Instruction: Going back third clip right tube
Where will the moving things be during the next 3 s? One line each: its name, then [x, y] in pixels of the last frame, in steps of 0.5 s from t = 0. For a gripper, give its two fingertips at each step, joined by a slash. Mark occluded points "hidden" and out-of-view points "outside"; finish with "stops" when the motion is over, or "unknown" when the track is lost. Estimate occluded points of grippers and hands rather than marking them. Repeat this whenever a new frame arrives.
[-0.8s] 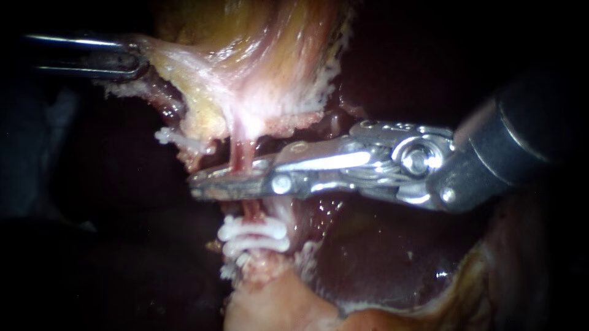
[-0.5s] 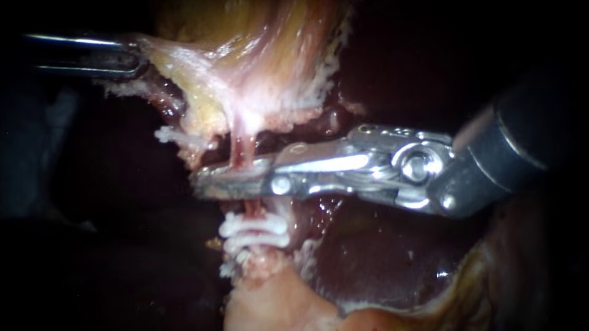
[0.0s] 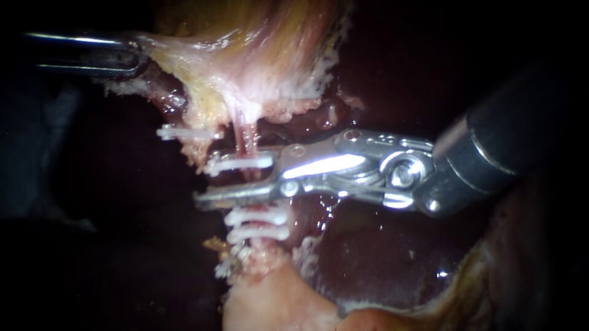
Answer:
white surgical clip: [239, 165] [248, 154] [245, 150] [241, 149] [241, 149] [246, 150] [268, 153]
yellowish gallbladder: [244, 51] [244, 50] [244, 50] [244, 50] [244, 50] [248, 50] [265, 52]
left gripper: [142, 45]/[144, 68] [142, 45]/[144, 68] [142, 45]/[144, 68] [142, 45]/[144, 68] [142, 45]/[144, 68] [152, 46]/[153, 70] [185, 52]/[185, 74]
right gripper: [208, 160]/[196, 200] [226, 143]/[215, 192] [256, 134]/[245, 186] [291, 132]/[282, 187] [330, 140]/[328, 199] [364, 147]/[365, 211] [365, 147]/[366, 211]

